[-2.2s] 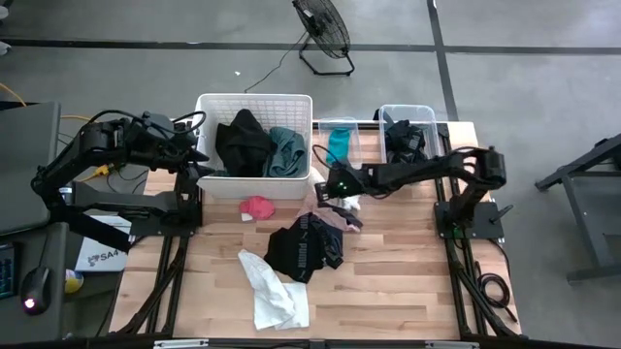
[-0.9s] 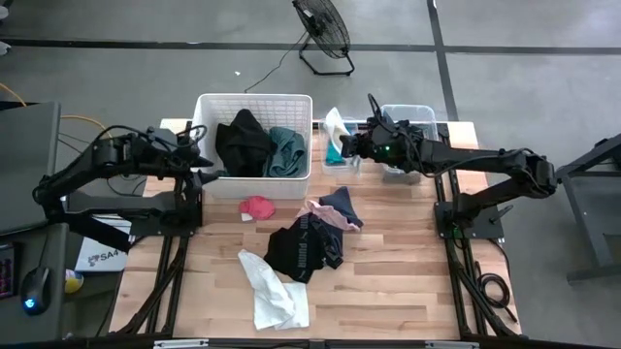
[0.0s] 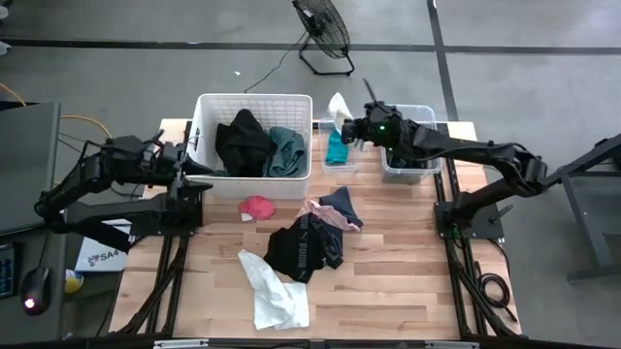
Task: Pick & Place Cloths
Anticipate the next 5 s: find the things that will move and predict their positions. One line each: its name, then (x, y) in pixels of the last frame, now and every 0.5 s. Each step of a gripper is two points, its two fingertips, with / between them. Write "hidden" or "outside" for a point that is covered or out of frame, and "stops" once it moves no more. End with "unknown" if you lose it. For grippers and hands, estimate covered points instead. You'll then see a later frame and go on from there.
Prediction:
white sock: (345, 119) (337, 135) (333, 142) (336, 145) stops
pale pink sock: (328, 215) (328, 215) (328, 215) (328, 215) (328, 215) (328, 215) (328, 215) (328, 215) (329, 207) (334, 186) (342, 155)
robot's left gripper: (215, 173)/(214, 186) (216, 161)/(214, 173) (216, 160)/(214, 171) (216, 160)/(214, 171) (217, 164)/(215, 175) (217, 166)/(216, 177) (216, 172)/(215, 183) stops
robot's right gripper: (344, 121)/(344, 121) (334, 135)/(334, 135) (335, 135)/(338, 135) (335, 123)/(344, 123) (336, 169)/(336, 168) (334, 210)/(337, 202) (324, 213)/(328, 204) (322, 215)/(324, 211) (320, 210)/(320, 210) (334, 170)/(334, 170) (343, 133)/(343, 133)

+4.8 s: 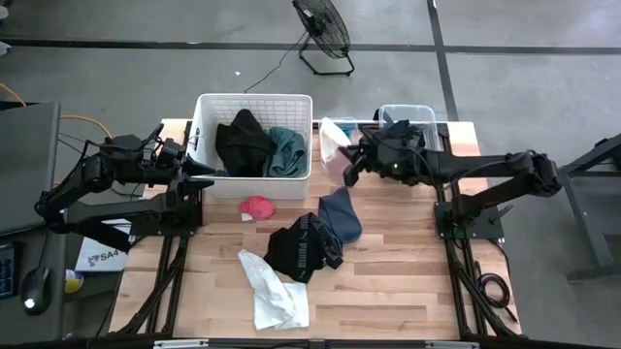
pale pink sock: (340, 166) (344, 140) (346, 147) (346, 150) (344, 149) (340, 145) stops
robot's right gripper: (339, 147)/(339, 147) (344, 122)/(344, 122) (339, 129)/(339, 129) (336, 138)/(336, 138) (329, 143)/(331, 142) (332, 124)/(340, 121) (339, 172)/(344, 165) (338, 204)/(343, 193) (339, 215)/(344, 201) (342, 222)/(346, 208) (342, 221)/(346, 211)

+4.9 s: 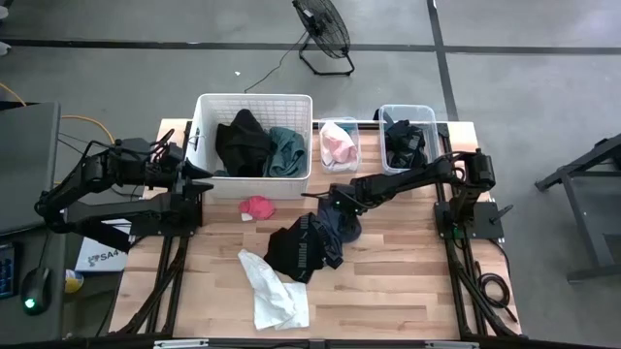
navy blue sock: (339, 218) (339, 218) (340, 217) (339, 162) (342, 141) (345, 133) (344, 137) (341, 144) stops
robot's left gripper: (213, 177)/(214, 186) (213, 176)/(215, 186) (213, 176)/(215, 185) (215, 172)/(216, 181) (214, 166)/(216, 175) (213, 163)/(216, 171) (213, 158)/(216, 166) (213, 158)/(216, 165) (213, 158)/(216, 166) (213, 160)/(216, 168) (218, 180)/(218, 190)
robot's right gripper: (342, 222)/(346, 210) (345, 218)/(345, 218) (347, 205)/(347, 205) (346, 149)/(346, 149) (354, 113)/(354, 113) (365, 104)/(365, 104) (349, 124)/(349, 123) (340, 144)/(340, 144) (339, 150)/(340, 149) (333, 142)/(343, 133) (332, 152)/(343, 141)

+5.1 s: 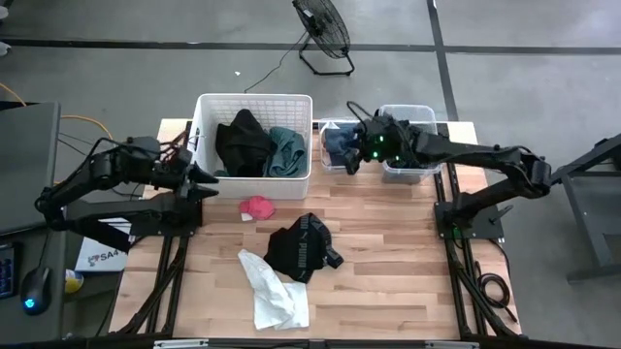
hot pink sock: (256, 208) (256, 208) (256, 208) (256, 208) (256, 208) (256, 208) (256, 208) (256, 208) (258, 208) (259, 208) (277, 221)
robot's left gripper: (219, 182)/(219, 193) (219, 192)/(220, 202) (237, 198)/(235, 206) (264, 204)/(263, 214) (268, 216)/(272, 226) (267, 225)/(275, 234) (258, 216)/(263, 228) (259, 206)/(262, 218) (258, 203)/(261, 215) (261, 212)/(261, 215) (274, 229)/(274, 229)
robot's right gripper: (332, 156)/(343, 145) (332, 184)/(345, 174) (336, 201)/(349, 189) (340, 200)/(351, 186) (364, 186)/(374, 170) (372, 179)/(382, 162) stops

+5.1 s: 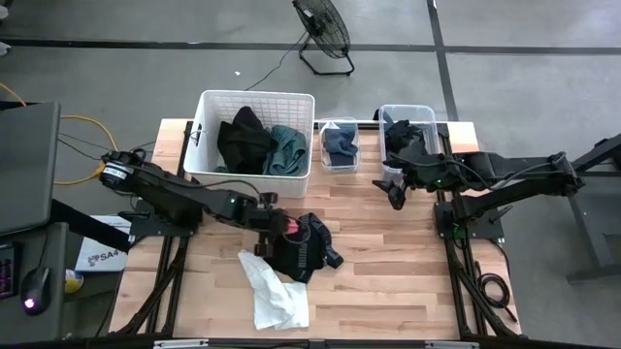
hot pink sock: (283, 225) (311, 206) (327, 194) (337, 192) (343, 186) (349, 174) (348, 148) (342, 150) (339, 155) (343, 153) (346, 150)
robot's left gripper: (281, 228)/(281, 228) (312, 211)/(312, 212) (331, 201)/(331, 201) (336, 195)/(336, 195) (336, 195)/(336, 196) (330, 161)/(330, 186) (284, 123)/(293, 150) (280, 110)/(282, 135) (274, 100)/(273, 124) stops
robot's right gripper: (372, 182)/(382, 165) (368, 196)/(371, 175) (344, 203)/(343, 177) (333, 207)/(331, 182) (335, 198)/(334, 196) (343, 176)/(343, 175) (345, 144)/(346, 143) (337, 140)/(338, 140) (338, 145)/(340, 146) (335, 138)/(343, 137) (337, 130)/(345, 129)

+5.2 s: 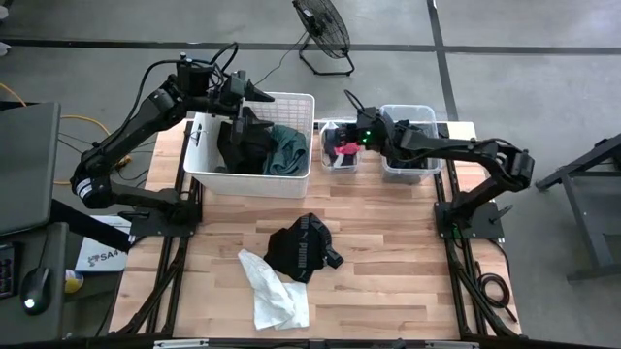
robot's left gripper: (274, 101)/(273, 124) (274, 101)/(273, 123) (274, 101)/(273, 123) (274, 102)/(273, 124) (274, 102)/(273, 124) (273, 104)/(273, 126) (273, 104)/(273, 125) (272, 102)/(274, 122) (279, 125)/(277, 148) (282, 173)/(281, 197) (275, 221)/(271, 244)
robot's right gripper: (341, 125)/(344, 125) (350, 133)/(350, 133) (344, 132)/(345, 132) (347, 121)/(347, 121) (348, 137)/(348, 137) (345, 149)/(345, 149) (339, 146)/(339, 146) (335, 146)/(336, 141) (351, 163)/(352, 149) (358, 182)/(360, 167) (359, 210)/(365, 195)

